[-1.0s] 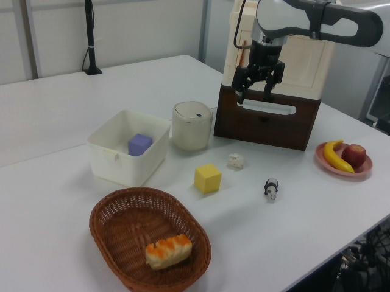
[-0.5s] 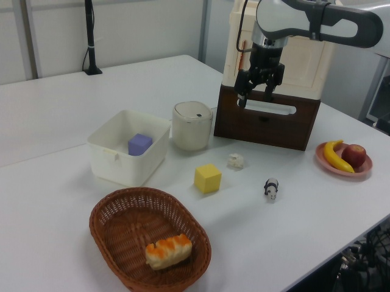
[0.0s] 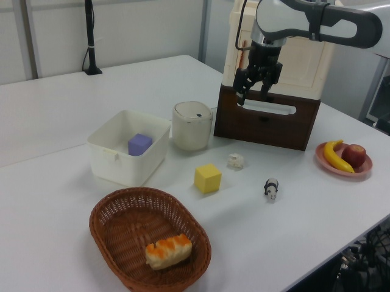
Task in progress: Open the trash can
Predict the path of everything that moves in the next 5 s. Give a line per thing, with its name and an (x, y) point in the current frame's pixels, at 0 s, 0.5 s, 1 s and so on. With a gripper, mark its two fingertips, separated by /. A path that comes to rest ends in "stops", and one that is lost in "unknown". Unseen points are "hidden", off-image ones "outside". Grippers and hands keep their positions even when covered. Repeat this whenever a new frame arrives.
small cream trash can: (193, 125) (193, 125) (193, 125) (193, 125) (193, 125) (193, 125) (193, 125) (193, 125) (193, 125) (192, 118) (192, 117)
gripper: (262, 98)/(240, 103) (233, 89)/(232, 89) (212, 93)/(212, 93) (206, 99)/(205, 100) (203, 104)/(203, 104) (202, 108)/(202, 108) (202, 110)/(202, 110) (201, 112)/(201, 112) (200, 113)/(200, 113) (206, 87)/(206, 87) (223, 90)/(214, 91)

